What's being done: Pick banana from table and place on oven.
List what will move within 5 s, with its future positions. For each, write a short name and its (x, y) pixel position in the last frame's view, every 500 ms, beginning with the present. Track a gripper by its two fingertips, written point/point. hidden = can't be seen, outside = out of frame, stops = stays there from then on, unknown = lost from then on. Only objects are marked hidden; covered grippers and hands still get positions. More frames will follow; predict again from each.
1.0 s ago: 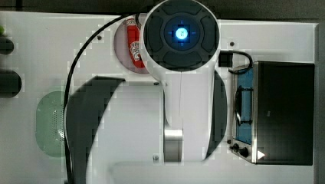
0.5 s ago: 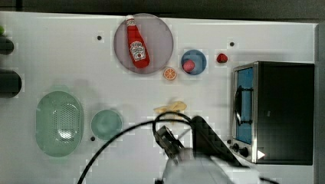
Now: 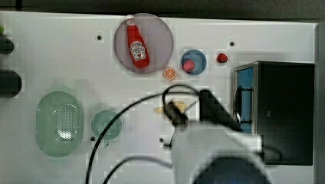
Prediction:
gripper: (199, 142)/(176, 113) (188, 121)/(172, 101) (183, 114)/(168, 96) (182, 120)/(168, 104) (174, 120)/(167, 112) (174, 116)/(168, 109) (175, 105)/(167, 96) (203, 86)/(195, 75) (265, 112)/(259, 102) (286, 118)/(280, 109) (284, 115)/(272, 100)

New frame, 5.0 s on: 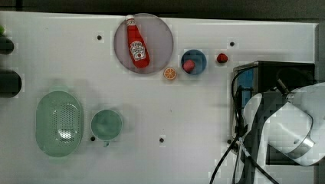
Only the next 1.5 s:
gripper: (286, 116)/(272, 99) (288, 126)/(267, 107) (243, 96)/(215, 75) (146, 96)/(113, 75)

